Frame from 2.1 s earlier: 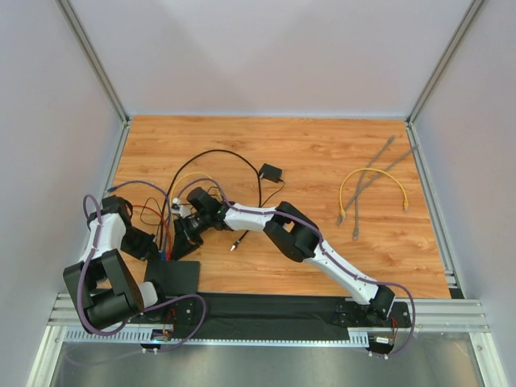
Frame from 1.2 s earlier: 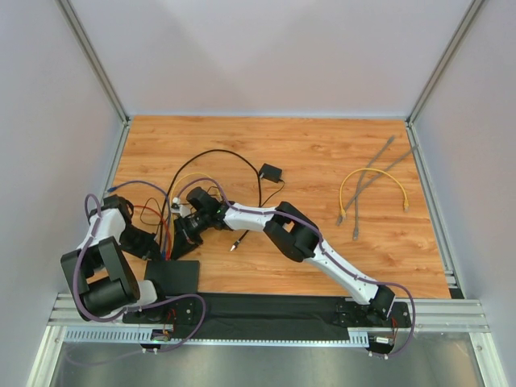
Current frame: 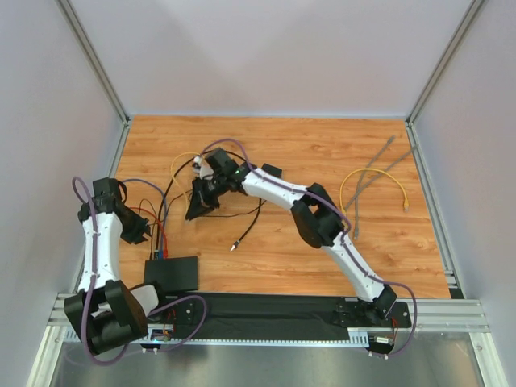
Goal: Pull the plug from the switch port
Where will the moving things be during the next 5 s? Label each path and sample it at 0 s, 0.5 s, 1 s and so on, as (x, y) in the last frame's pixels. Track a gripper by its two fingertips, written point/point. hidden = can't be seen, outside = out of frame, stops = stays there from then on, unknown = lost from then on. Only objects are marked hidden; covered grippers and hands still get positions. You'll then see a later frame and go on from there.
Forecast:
yellow ethernet cable: (176, 161) (253, 99) (379, 75) (355, 155) stops
robot's left gripper: (147, 238)/(149, 236) (160, 231)/(165, 225) (162, 229)/(169, 222) (161, 231)/(165, 225) (155, 240)/(159, 234) (156, 257)/(157, 255) (153, 258)/(153, 258) (157, 260)/(157, 260) (154, 258)/(154, 258) (151, 263)/(151, 263) (152, 264)/(152, 264)
robot's right gripper: (187, 218)/(188, 218) (248, 113)/(248, 114) (323, 135)/(324, 136) (344, 215)/(346, 217) (300, 183)/(316, 184) (190, 235)/(199, 233) (172, 241)/(180, 242) (165, 246)/(173, 248) (165, 252)/(173, 254) (166, 255)/(172, 256) (166, 257)/(170, 258)

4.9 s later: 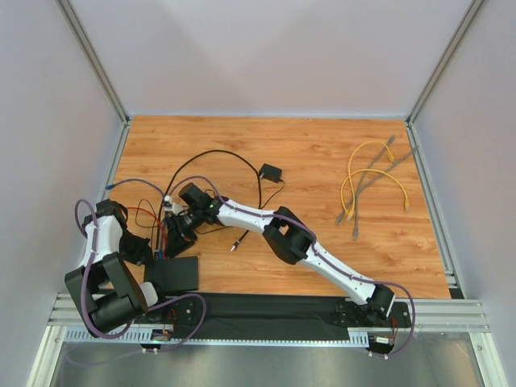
red ethernet cable: (145, 210) (145, 210) (145, 210) (144, 210) (143, 213) (144, 205) (148, 185) (244, 80) (340, 136) (352, 150) (352, 150)
robot's left gripper: (152, 264)/(152, 264) (152, 264)/(152, 264) (153, 263)/(153, 263) (153, 263)/(153, 263) (155, 264)/(155, 264) (158, 267)/(158, 267) (154, 260)/(154, 260) (153, 232)/(153, 232) (169, 214)/(169, 214) (168, 215)/(168, 215) (127, 229)/(127, 229)
robot's right gripper: (166, 256)/(170, 257) (165, 257)/(169, 258) (165, 256)/(168, 257) (165, 256)/(167, 257) (165, 255)/(165, 255) (165, 245)/(165, 245) (174, 223)/(174, 223) (254, 128)/(254, 128) (342, 170)/(342, 170) (354, 206)/(366, 216) (290, 185)/(308, 185)

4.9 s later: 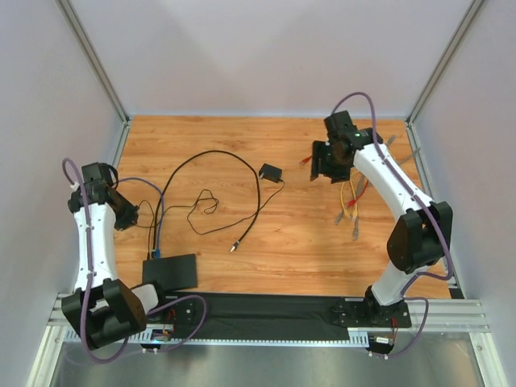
black network switch: (169, 273) (169, 273) (169, 273) (176, 272) (184, 270) (185, 270) (185, 270) (185, 270) (184, 271) stops
blue ethernet cable: (158, 189) (158, 189) (158, 189) (160, 190) (164, 190) (165, 190) stops
robot's left gripper: (134, 222)/(134, 222) (127, 259)/(127, 259) (127, 277)/(127, 277) (147, 280)/(147, 280) (155, 274)/(155, 274) (154, 266)/(154, 266) (144, 250)/(145, 249) (158, 238)/(161, 234) (160, 226)/(165, 220) (157, 225)/(164, 218) (160, 247)/(161, 244)
robot's right gripper: (311, 181)/(330, 183) (223, 236)/(232, 234) (212, 248)/(218, 247) (211, 261)/(217, 260) (212, 264)/(217, 264) (213, 272)/(219, 272) (192, 229)/(202, 224) (192, 247)/(201, 247) (192, 252)/(201, 252) (195, 257)/(204, 258) (175, 239)/(183, 240)

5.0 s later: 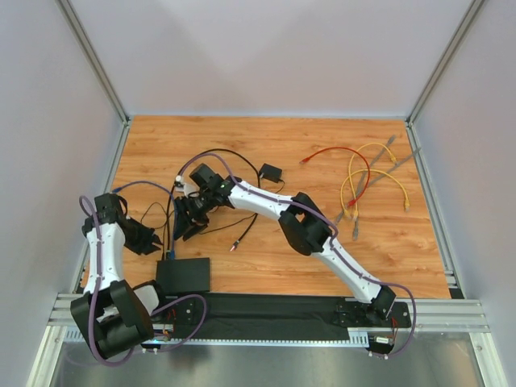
blue ethernet cable: (169, 192) (169, 192) (169, 192) (168, 192) (168, 190) (168, 190) (183, 167) (205, 155) (327, 115) (376, 170) (377, 176)
robot's left gripper: (160, 247)/(161, 244) (159, 266)/(159, 266) (158, 270)/(158, 270) (160, 271)/(160, 271) (162, 276)/(162, 276) (162, 277)/(162, 277) (162, 277)/(162, 277) (164, 237)/(164, 237) (176, 222)/(177, 220) (174, 222)/(175, 220) (159, 245)/(160, 243)
robot's right gripper: (175, 239)/(183, 240) (172, 254)/(178, 255) (171, 255)/(175, 256) (172, 256)/(172, 256) (171, 252)/(171, 252) (172, 251)/(172, 251) (184, 226)/(184, 226) (198, 186)/(198, 186) (312, 135)/(313, 135) (333, 212)/(335, 215) (307, 192)/(324, 194)

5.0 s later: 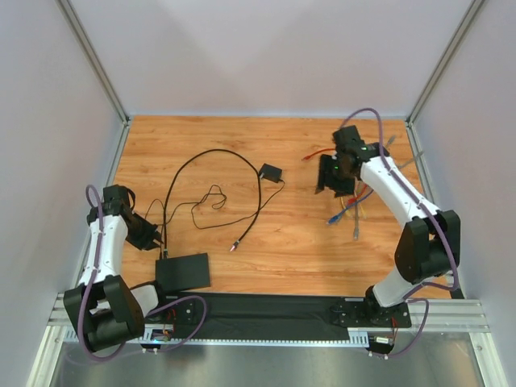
robot's left gripper: (160, 244)/(161, 242) (150, 257)/(152, 255) (150, 259)/(151, 257) (152, 262)/(153, 261) (161, 262)/(161, 262) (161, 269)/(161, 269) (162, 269)/(162, 269) (162, 271)/(162, 271) (164, 278)/(164, 278) stops
robot's right gripper: (315, 194)/(332, 197) (195, 231)/(204, 228) (192, 258)/(197, 257) (173, 250)/(182, 249) (172, 256)/(180, 257) (169, 257)/(176, 258) (167, 258)/(172, 259) (168, 259)/(170, 259) (168, 257)/(170, 257) (166, 255)/(168, 256) (168, 251)/(170, 252)

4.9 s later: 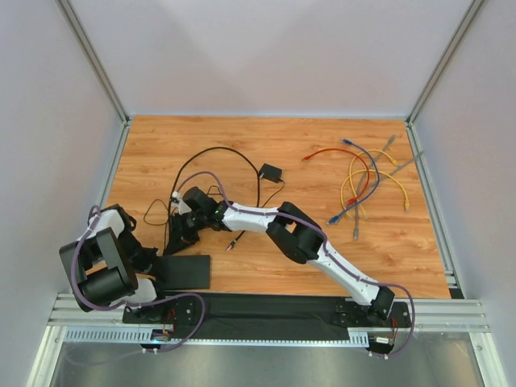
black network switch: (183, 273) (185, 268) (188, 258) (192, 264) (193, 265) stops
black ethernet cable: (213, 148) (213, 146) (214, 143) (214, 145) (214, 146) (215, 144) (217, 139) (217, 136) (234, 155) (257, 165) (280, 169)
black power adapter: (271, 173) (271, 173) (271, 173) (271, 173) (271, 173) (271, 173) (271, 173) (271, 173) (271, 173) (274, 174) (293, 180)
robot's left gripper: (165, 280)/(165, 280) (165, 282)/(165, 282) (158, 270)/(158, 270) (170, 256)/(170, 256) (173, 257)/(173, 257) (173, 266)/(173, 266) (167, 277)/(167, 277) (163, 262)/(163, 262) (168, 257)/(168, 257) stops
robot's right gripper: (168, 251)/(171, 251) (172, 246)/(174, 246) (173, 240)/(175, 240) (174, 249)/(177, 250) (174, 247)/(177, 249) (176, 248)/(178, 248) (179, 234)/(180, 235) (187, 226)/(189, 226) (234, 175)/(236, 176) (317, 189)/(319, 190) (349, 172)/(351, 173)

